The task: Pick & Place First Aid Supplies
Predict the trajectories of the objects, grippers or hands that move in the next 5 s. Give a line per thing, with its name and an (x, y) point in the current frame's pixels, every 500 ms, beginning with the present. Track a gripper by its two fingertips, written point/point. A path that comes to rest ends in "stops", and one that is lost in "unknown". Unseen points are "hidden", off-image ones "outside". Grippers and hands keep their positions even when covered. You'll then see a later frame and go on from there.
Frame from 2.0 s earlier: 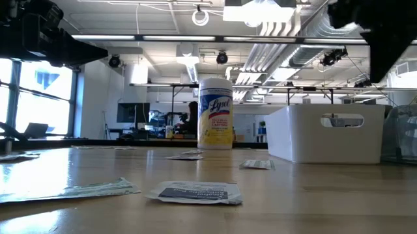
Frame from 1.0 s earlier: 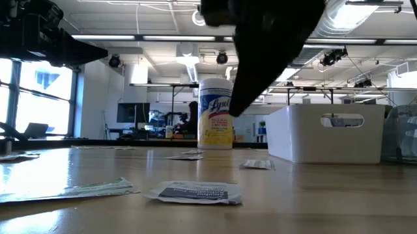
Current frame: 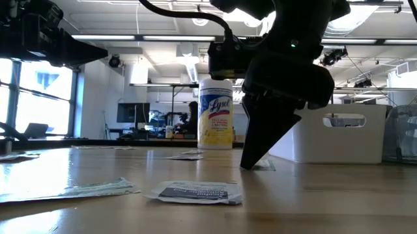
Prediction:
small white bandage packet: (258, 165) (275, 140) (292, 115) (318, 107) hidden hidden hidden hidden hidden hidden hidden
blue and white alcohol pad packet: (194, 192) (194, 192) (194, 192) (194, 192) (194, 192) (194, 192) (194, 192) (194, 192) (189, 191) (184, 189) (179, 187)
robot's right gripper: (244, 170)/(244, 168) (227, 153)/(227, 153) (249, 57)/(249, 57) (303, 102)/(303, 102) (284, 75)/(286, 78) outside (192, 62)/(194, 74) (245, 183)/(240, 177) (224, 216)/(220, 205) (202, 188)/(201, 180) (217, 200)/(213, 191)

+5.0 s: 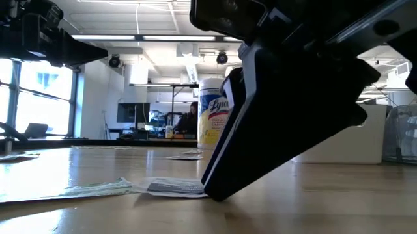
blue and white alcohol pad packet: (179, 187) (178, 187) (178, 187) (211, 128) (291, 63) (366, 91) (398, 127) hidden hidden hidden hidden
robot's right gripper: (217, 200)/(213, 191) outside/(224, 220) (222, 227)/(220, 216) (226, 154)/(225, 153) (308, 53)/(308, 53) (378, 93)/(378, 93) (384, 129)/(385, 129) (338, 94)/(343, 95) (247, 54)/(250, 57) (202, 101)/(204, 101) (190, 139)/(192, 137)

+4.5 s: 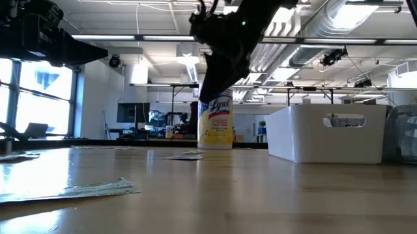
narrow white bandage packet: (192, 153) (192, 153) (192, 153) (192, 153) (192, 153) (198, 139) (228, 103) (271, 84) hidden hidden hidden
robot's right gripper: (202, 101)/(204, 101) (190, 139)/(192, 137) (188, 141)/(191, 139) (190, 155)/(193, 153) (192, 155)/(194, 154) (193, 138)/(193, 138) (216, 96)/(216, 96) (271, 75)/(271, 75) (293, 92)/(294, 92) (303, 111)/(307, 110) (234, 60)/(240, 64)

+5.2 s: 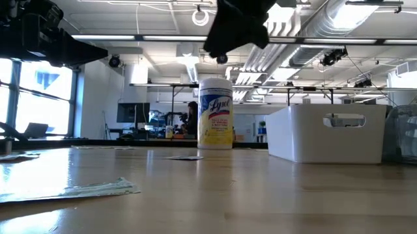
blue and white alcohol pad packet: (185, 158) (185, 158) (185, 158) (186, 157) (190, 147) (230, 110) (308, 90) (363, 123) (408, 150) hidden hidden
robot's right gripper: (206, 51)/(211, 55) (181, 130)/(186, 128) (182, 163)/(187, 160) (188, 165)/(193, 163) (188, 162)/(188, 162) (216, 104)/(216, 104) (322, 69)/(322, 69) (398, 104)/(398, 104) (408, 138)/(410, 137) (341, 89)/(347, 90) (290, 65)/(294, 68)

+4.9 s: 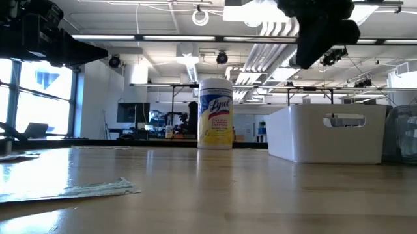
robot's right gripper: (298, 67)/(302, 69) (211, 42)/(215, 48) (85, 41)/(97, 54) (122, 178)/(133, 174) (128, 192)/(137, 187) (20, 67)/(43, 74) outside outside outside outside/(17, 190) (7, 194)/(15, 191)

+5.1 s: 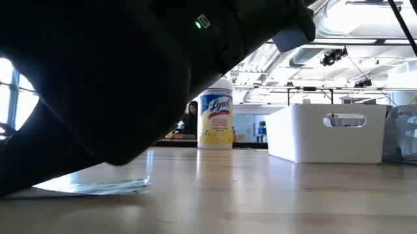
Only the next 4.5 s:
long green-printed bandage packet: (70, 189) (104, 82) (249, 52) (295, 87) hidden hidden hidden hidden hidden hidden
robot's right gripper: (1, 188)/(5, 186) (42, 55)/(42, 55) (216, 52)/(216, 52) (285, 68)/(285, 68) (302, 125)/(304, 124) (264, 81)/(270, 81) (250, 67)/(255, 67) (264, 88)/(270, 86) (254, 109)/(259, 110) (253, 126)/(260, 127)

